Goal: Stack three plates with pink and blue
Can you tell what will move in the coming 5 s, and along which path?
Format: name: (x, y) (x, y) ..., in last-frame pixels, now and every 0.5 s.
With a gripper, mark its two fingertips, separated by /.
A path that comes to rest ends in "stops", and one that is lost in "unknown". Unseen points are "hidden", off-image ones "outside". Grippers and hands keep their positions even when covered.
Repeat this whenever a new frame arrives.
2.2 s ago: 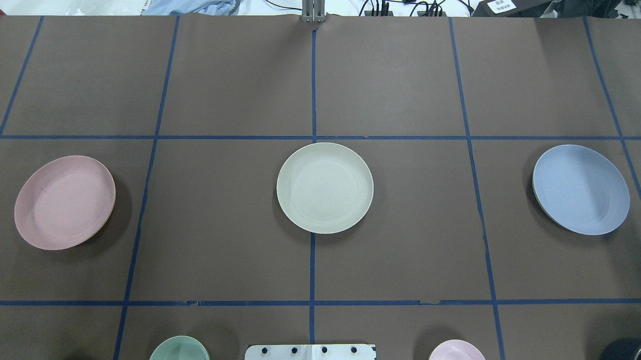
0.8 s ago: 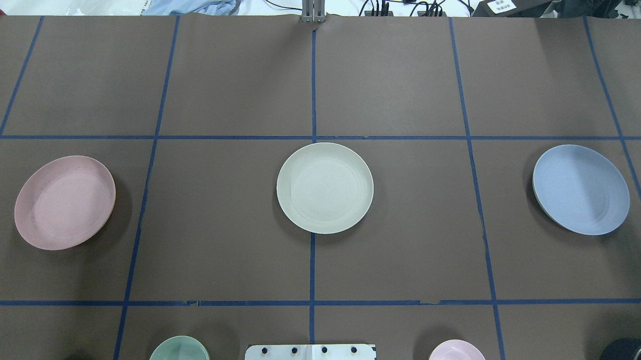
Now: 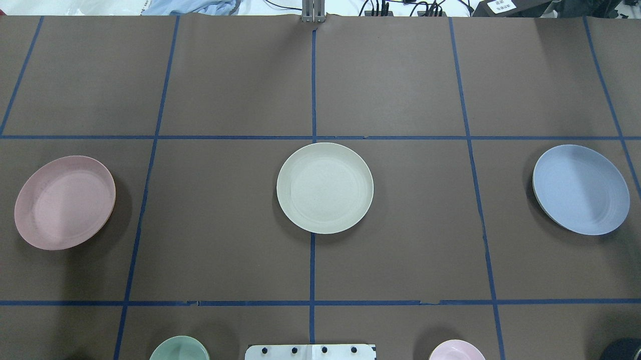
pink plate: (65, 202) (65, 202) (66, 202) (70, 205) (78, 196) (113, 164) (193, 142) (286, 167) (309, 169) (313, 168) (318, 175)
robot's left gripper: outside outside/(24, 193) (19, 204)/(40, 204) (29, 206)/(32, 207) (27, 198)/(29, 198) (52, 159)/(54, 159) (147, 148)/(149, 147) (236, 182)/(238, 181) (260, 182)/(262, 182) (265, 182)/(267, 181) (270, 184)/(271, 184)
robot's right gripper: outside outside outside outside outside outside (626, 154)/outside (622, 171)/outside (618, 177)/outside (615, 184)/outside (614, 188)/(638, 184)

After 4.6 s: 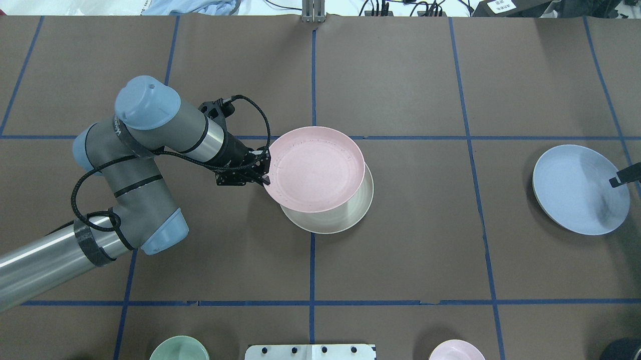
pink plate: (314, 169) (319, 178) (322, 183) (325, 185) (325, 186) (325, 186) (325, 186) (325, 186) (325, 186) hidden hidden
blue plate: (581, 190) (581, 190) (580, 190) (566, 185) (543, 160) (473, 131) (404, 145) (337, 169) (326, 179) (326, 185) (325, 185)
robot's left gripper: (266, 182)/(268, 181) (271, 186)/(272, 185) (276, 192)/(282, 189) (262, 194)/(291, 181) (224, 171)/(256, 156) (158, 155)/(192, 148) (91, 144)/(125, 147) (82, 143)/(115, 148) (81, 144)/(115, 149) (79, 143)/(113, 148) (25, 129)/(60, 139)
robot's right gripper: (615, 185)/(640, 181) (614, 189)/(637, 185) (618, 189)/(621, 188) (609, 182)/(611, 181) (590, 157)/(591, 157) (520, 131)/(521, 132) (428, 146)/(430, 146) (379, 177)/(381, 177) (373, 186)/(375, 186) (369, 173)/(389, 180) (426, 128)/(461, 141)

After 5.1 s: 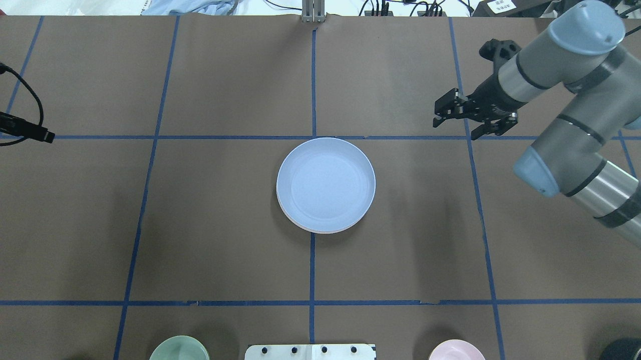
robot's left gripper: (15, 126)/(51, 137) outside outside outside outside outside outside outside stops
robot's right gripper: (438, 126)/(473, 137) (561, 125)/(596, 121) outside outside outside outside outside outside outside outside outside

